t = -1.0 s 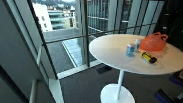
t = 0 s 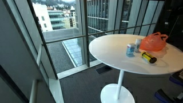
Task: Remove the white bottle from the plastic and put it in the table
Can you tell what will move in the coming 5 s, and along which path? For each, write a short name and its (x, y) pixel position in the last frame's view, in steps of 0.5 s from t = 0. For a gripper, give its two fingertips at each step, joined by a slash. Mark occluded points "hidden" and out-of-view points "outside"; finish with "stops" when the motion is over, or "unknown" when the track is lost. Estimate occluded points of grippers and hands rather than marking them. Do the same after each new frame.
robot gripper: (166, 28)/(176, 29) (165, 26)/(176, 28) (165, 26)/(175, 27) (164, 30)/(174, 32) (162, 34)/(173, 36) (159, 36)/(169, 38) (153, 37)/(163, 39) (148, 37)/(159, 39) (145, 37)/(156, 39) (148, 37)/(154, 39) (150, 36)/(155, 38)

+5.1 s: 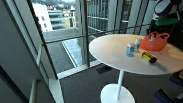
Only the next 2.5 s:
white bottle: (151, 42) (156, 36) (160, 30) (163, 28) (164, 32) (160, 39)
robot gripper: (150, 36)/(155, 37) (155, 30)/(161, 31) (160, 24)/(166, 26) (164, 21)/(170, 23) (165, 25)/(171, 27) (161, 33)/(167, 35)

